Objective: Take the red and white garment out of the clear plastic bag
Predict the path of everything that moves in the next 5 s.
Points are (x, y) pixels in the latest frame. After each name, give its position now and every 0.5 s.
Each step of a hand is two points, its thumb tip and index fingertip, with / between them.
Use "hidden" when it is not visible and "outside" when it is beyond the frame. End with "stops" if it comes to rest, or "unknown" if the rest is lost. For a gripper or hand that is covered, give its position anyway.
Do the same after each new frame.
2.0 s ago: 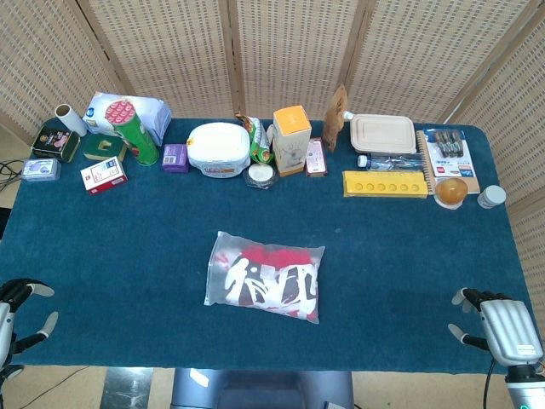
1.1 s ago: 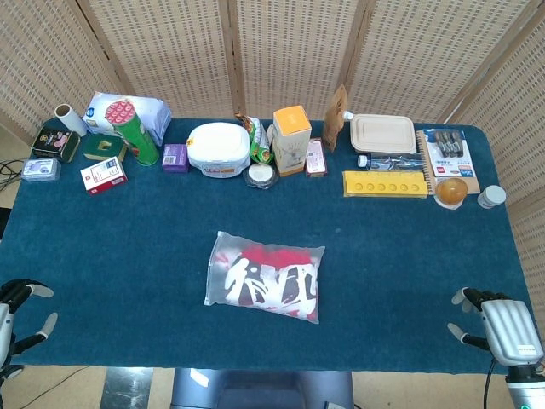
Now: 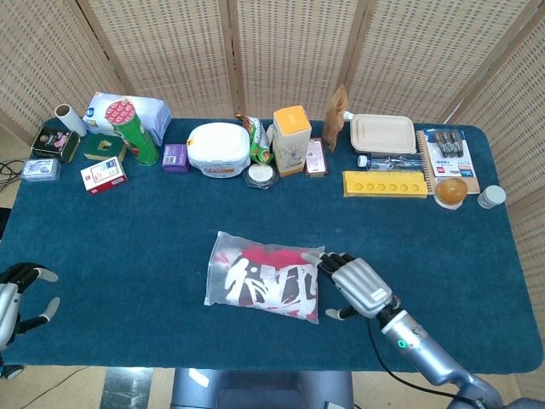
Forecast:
red and white garment: (269, 279) (269, 279) (269, 279) (269, 266) (269, 264) (269, 265) (269, 272) (286, 276) (283, 292) (281, 295) (275, 300)
clear plastic bag: (264, 278) (264, 278) (264, 278) (264, 267) (264, 265) (264, 266) (267, 272) (285, 276) (282, 292) (279, 295) (274, 300)
left robot hand: (58, 298)/(57, 279) (45, 298)/(43, 279) (37, 302)/(35, 283) (37, 303)/(35, 284) (34, 305)/(32, 285) (28, 308)/(24, 288) (34, 308)/(32, 289) (68, 291)/(69, 270) (129, 281)/(138, 253) (169, 284)/(181, 259) (194, 289)/(206, 264)
right robot hand: (326, 312)/(301, 255) (285, 308)/(253, 260) (276, 298)/(248, 253) (285, 281)/(253, 238) (285, 279)/(253, 238) (276, 282)/(248, 245) (274, 285)/(255, 257) (297, 288)/(278, 255) (297, 303)/(277, 268) (294, 306)/(273, 271) (289, 312)/(268, 276)

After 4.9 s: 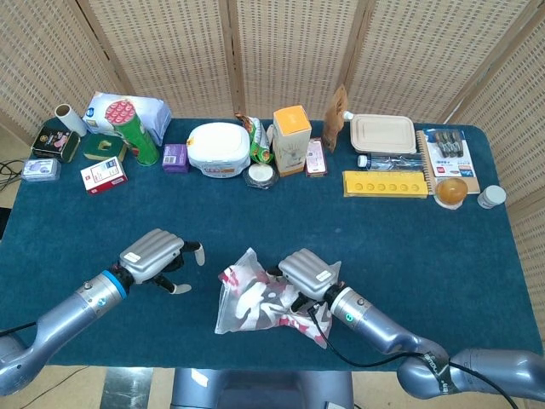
red and white garment: (276, 299) (271, 303) (269, 306) (270, 306) (274, 299) (279, 290) (282, 283) stops
clear plastic bag: (275, 299) (271, 303) (268, 306) (268, 307) (273, 299) (278, 290) (281, 283) (281, 280) stops
left robot hand: (190, 288)/(202, 263) (210, 291)/(222, 267) (222, 291)/(237, 268) (225, 286)/(240, 267) (226, 280)/(238, 265) (230, 275)/(238, 261) (234, 269)/(241, 255) (236, 263)/(243, 251) (234, 262)/(242, 249) stops
right robot hand: (290, 311)/(269, 275) (286, 315)/(265, 279) (284, 318)/(262, 282) (285, 318)/(262, 282) (287, 310)/(266, 275) (293, 300)/(274, 265) (301, 292)/(279, 248) (311, 284)/(285, 227) (330, 290)/(305, 244) (341, 306)/(312, 278) (331, 317)/(307, 303)

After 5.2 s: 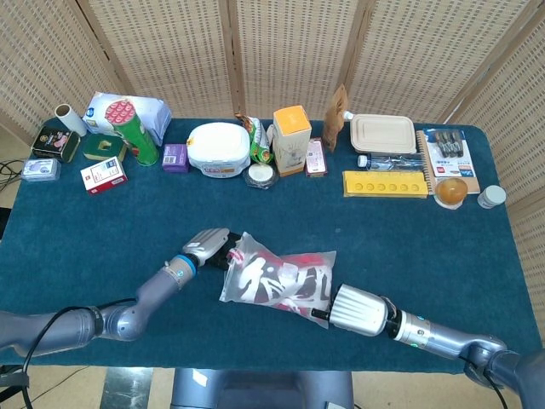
red and white garment: (279, 281) (279, 281) (278, 280) (278, 282) (277, 283) (274, 282) (262, 277) (239, 269) (223, 262) (216, 259) (215, 256)
clear plastic bag: (278, 280) (278, 281) (278, 280) (277, 282) (277, 283) (279, 283) (287, 279) (300, 271) (320, 264) (331, 261) (330, 260)
left robot hand: (232, 262)/(239, 249) (232, 263)/(238, 251) (231, 266)/(238, 253) (231, 266)/(238, 253) (229, 267)/(236, 253) (223, 266)/(231, 251) (209, 260)/(217, 244) (186, 250)/(194, 235) (169, 246)/(178, 230) (162, 246)/(168, 223) (146, 248)/(143, 199)
right robot hand: (323, 320)/(304, 311) (323, 321)/(306, 312) (312, 318)/(301, 313) (310, 319)/(301, 315) (312, 321)/(302, 317) (318, 320)/(309, 316) (329, 314)/(321, 309) (345, 304)/(337, 299) (366, 292)/(358, 287) (380, 288)/(370, 275) (389, 297)/(374, 251)

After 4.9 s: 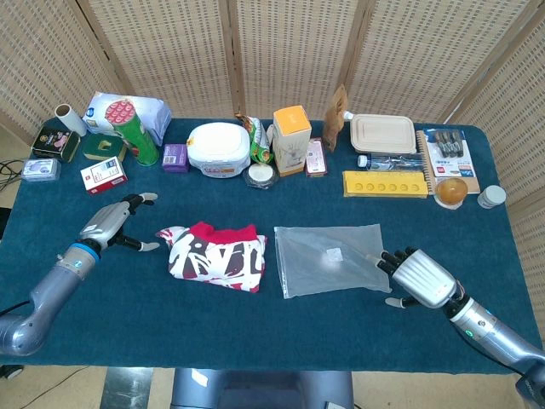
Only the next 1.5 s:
left robot hand: (158, 245)/(157, 196) (97, 259)/(90, 210) (54, 296)/(45, 253) (33, 325)/(20, 285)
right robot hand: (386, 301)/(367, 256) (400, 280)/(401, 231) (433, 273)/(446, 243) (467, 285)/(487, 265)

